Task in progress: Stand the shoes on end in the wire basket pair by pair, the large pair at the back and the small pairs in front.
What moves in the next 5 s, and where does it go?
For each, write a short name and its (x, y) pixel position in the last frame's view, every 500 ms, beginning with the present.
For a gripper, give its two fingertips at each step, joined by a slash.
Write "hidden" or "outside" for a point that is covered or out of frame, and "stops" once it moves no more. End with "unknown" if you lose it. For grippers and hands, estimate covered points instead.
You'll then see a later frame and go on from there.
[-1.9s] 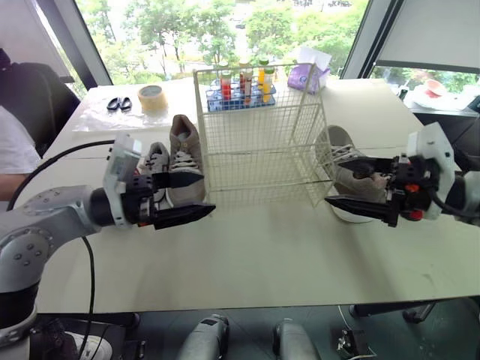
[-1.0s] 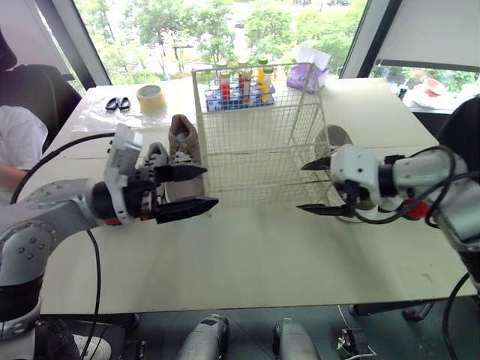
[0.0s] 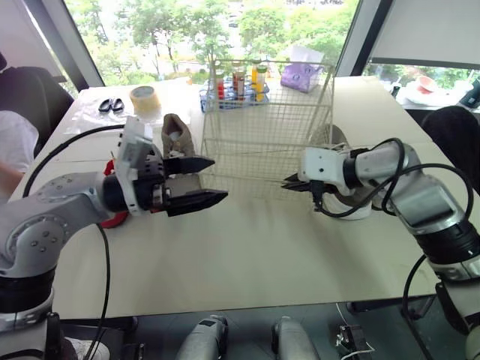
white wire basket: (268, 132) (261, 132) (259, 133) (263, 133) (263, 133) (261, 133) stops
large grey-brown sneaker: (343, 173) (343, 173) (346, 173) (349, 175) (348, 175) (345, 174) (405, 41) (286, 82) (241, 104) (264, 86) (285, 48)
left gripper: (215, 162)/(229, 193) (217, 164)/(230, 195) (218, 165)/(231, 197) (222, 165)/(233, 197) (224, 164)/(235, 196) (223, 164)/(234, 196) (217, 116)/(231, 140) (188, 86)/(198, 101) (187, 99)/(194, 97) (203, 100)/(209, 94) (217, 81)/(223, 72)
right gripper: (283, 179)/(281, 187) (282, 179)/(280, 187) (307, 156)/(297, 176) (353, 143)/(334, 166) (362, 174)/(351, 179) (360, 177)/(353, 181) (439, 36)/(431, 40) (340, 83)/(332, 97) (298, 106)/(293, 122) (368, 70)/(343, 106) (315, 77)/(305, 77)

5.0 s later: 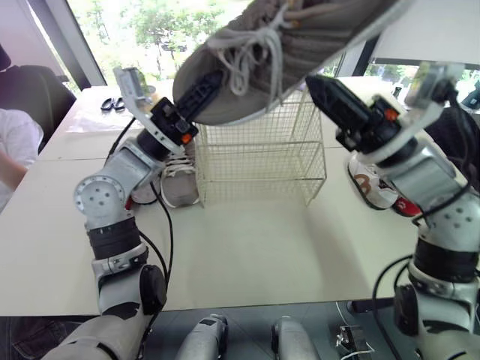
large grey-brown sneaker: (285, 48) (278, 50) (276, 36) (286, 34) (292, 48) (283, 64) (282, 73) (281, 79) (281, 79) (282, 79) (288, 78)
large grey-brown sneaker: (180, 161) (179, 162) (178, 162) (178, 162) (178, 162) (178, 162) (179, 162) (179, 161) (180, 162) (182, 165) (162, 102)
left gripper: (217, 81)/(223, 72) (212, 84)/(218, 76) (207, 98)/(214, 93) (207, 118)/(219, 118) (210, 122)/(225, 124) (206, 122)/(221, 123) (186, 121)/(198, 118) (172, 125)/(183, 119) (185, 151)/(194, 148) (179, 157)/(188, 154) (153, 95)/(160, 90)
right gripper: (315, 77)/(305, 77) (314, 49)/(306, 41) (325, 16)/(318, 10) (319, 16)/(304, 28) (308, 35)/(286, 62) (306, 44)/(285, 75) (289, 65)/(272, 106) (276, 82)/(262, 131) (280, 79)/(262, 128) (282, 78)/(263, 128) (288, 74)/(266, 121)

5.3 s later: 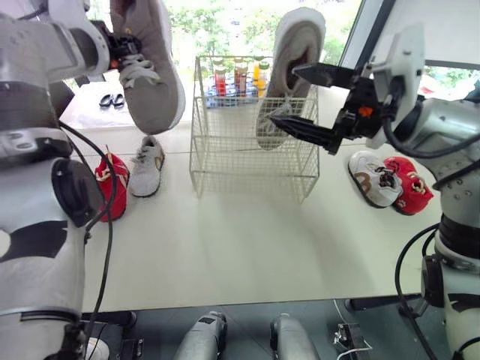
large grey-brown sneaker: (148, 58) (182, 51) (216, 43) (229, 56) (236, 74) (236, 76) (236, 76) (234, 76) (232, 75) stops
small white shoe: (375, 179) (375, 179) (375, 179) (376, 180) (378, 181) (377, 181) (376, 181) (329, 160) (283, 138) (245, 122) (246, 115)
left gripper: (135, 51)/(142, 44) (170, 42)/(177, 36) (205, 33)/(213, 27) (199, 53)/(218, 55) (183, 81)/(216, 93) (227, 145)/(242, 169) (230, 150)/(246, 176) (225, 134)/(238, 151) (219, 118)/(229, 125) (214, 109)/(222, 109) (214, 122)/(221, 120)
right gripper: (292, 70)/(269, 117) (293, 72)/(269, 118) (295, 73)/(270, 119) (319, 82)/(291, 122) (348, 94)/(317, 125) (385, 178)/(367, 187) (383, 185)/(372, 192) (348, 164)/(340, 173) (312, 143)/(307, 154) (290, 116)/(283, 138) (311, 81)/(288, 129)

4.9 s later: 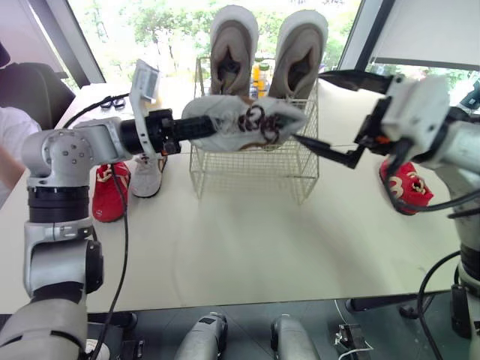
large grey-brown sneaker: (230, 75) (230, 75) (230, 75) (228, 75) (229, 75) (230, 75) (231, 75) (233, 75) (234, 75) (236, 74) (240, 74)
small white shoe: (243, 122) (258, 84) (251, 72) (279, 78) (283, 112) (280, 131) (281, 136) (282, 136) (283, 136) (284, 136) (287, 136)
small white shoe: (147, 169) (147, 169) (147, 169) (147, 169) (147, 169) (147, 169) (147, 168) (148, 168) (153, 119) (162, 39) (201, 35)
left gripper: (211, 127)/(218, 125) (227, 101)/(233, 97) (223, 91)/(230, 86) (215, 125)/(231, 133) (216, 139)/(235, 152) (215, 139)/(235, 153) (196, 145)/(212, 155) (165, 157)/(175, 162) (151, 113)/(160, 115) (148, 32)/(159, 33) (190, 40)/(200, 35)
right gripper: (317, 75)/(292, 135) (287, 104)/(275, 103) (277, 80)/(268, 75) (301, 70)/(293, 76) (302, 104)/(293, 112) (300, 115)/(287, 138) (299, 107)/(285, 146) (294, 93)/(284, 145) (295, 85)/(284, 142) (300, 82)/(284, 136) (303, 77)/(284, 131)

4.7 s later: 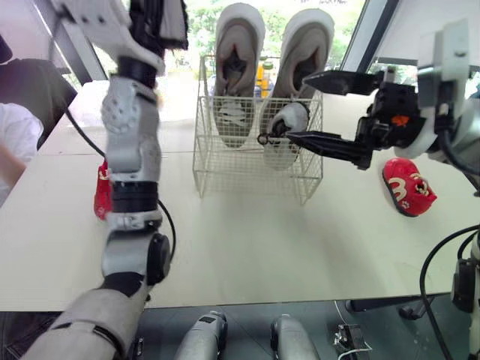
white wire basket: (259, 129) (262, 130) (264, 131) (261, 134) (259, 136) (259, 137) (252, 137) stops
large grey-brown sneaker: (297, 78) (300, 79) (302, 81) (300, 84) (297, 86) (298, 87) (288, 88) stops
large grey-brown sneaker: (237, 74) (242, 74) (246, 76) (244, 79) (241, 82) (242, 83) (232, 84) stops
small white shoe: (285, 136) (288, 136) (289, 137) (287, 140) (285, 143) (285, 144) (278, 144) stops
small white shoe: (165, 7) (225, 54) (231, 85) (232, 107) (232, 129) (234, 133) (226, 135) stops
small red shoe: (409, 187) (411, 189) (413, 191) (411, 190) (409, 190) (410, 190) (402, 186) (396, 183) (412, 77) (302, 113) (263, 140)
left gripper: (147, 0)/(158, 0) (219, 67)/(228, 58) (226, 98)/(235, 93) (209, 107)/(228, 108) (192, 115)/(221, 124) (210, 133)/(225, 153) (227, 155)/(237, 181) (231, 161)/(241, 189) (220, 140)/(230, 157) (215, 119)/(223, 131) (221, 138)/(229, 140)
right gripper: (301, 80)/(284, 134) (304, 75)/(283, 129) (301, 75)/(281, 129) (304, 77)/(284, 130) (307, 79)/(287, 130) (397, 120)/(365, 144) (417, 180)/(395, 188) (408, 189)/(397, 193) (428, 92)/(415, 95) (334, 117)/(327, 135) (296, 127)/(288, 162)

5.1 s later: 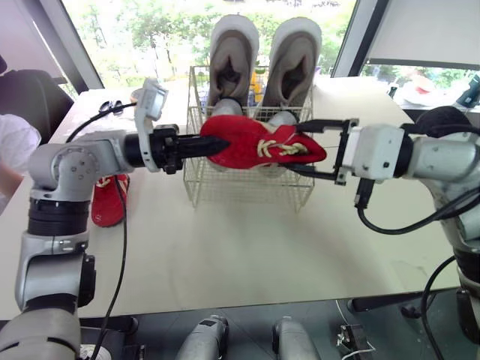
large grey-brown sneaker: (230, 83) (230, 83) (230, 83) (230, 83) (230, 83) (230, 83) (230, 83) (235, 82) (235, 82) (238, 81) (240, 81)
small red shoe: (260, 142) (270, 108) (271, 81) (272, 88) (277, 124) (283, 159) (292, 166) (295, 167) stops
small red shoe: (110, 193) (110, 193) (110, 193) (110, 193) (110, 193) (110, 193) (110, 193) (114, 191) (132, 183) (165, 159) (199, 135)
left gripper: (222, 143)/(230, 143) (227, 122)/(234, 120) (228, 105)/(235, 101) (221, 108)/(228, 105) (209, 126)/(219, 128) (197, 143)/(210, 151) (151, 144)/(175, 154) (98, 193)/(106, 193) (131, 183)/(138, 184) (156, 160)/(165, 165) (182, 136)/(191, 145)
right gripper: (293, 127)/(284, 165) (300, 118)/(290, 126) (298, 91)/(289, 85) (297, 90)/(289, 88) (300, 121)/(290, 127) (302, 153)/(291, 166) (340, 138)/(322, 168) (320, 98)/(314, 149) (300, 162)/(303, 211) (299, 159)/(300, 207) (298, 155)/(298, 202)

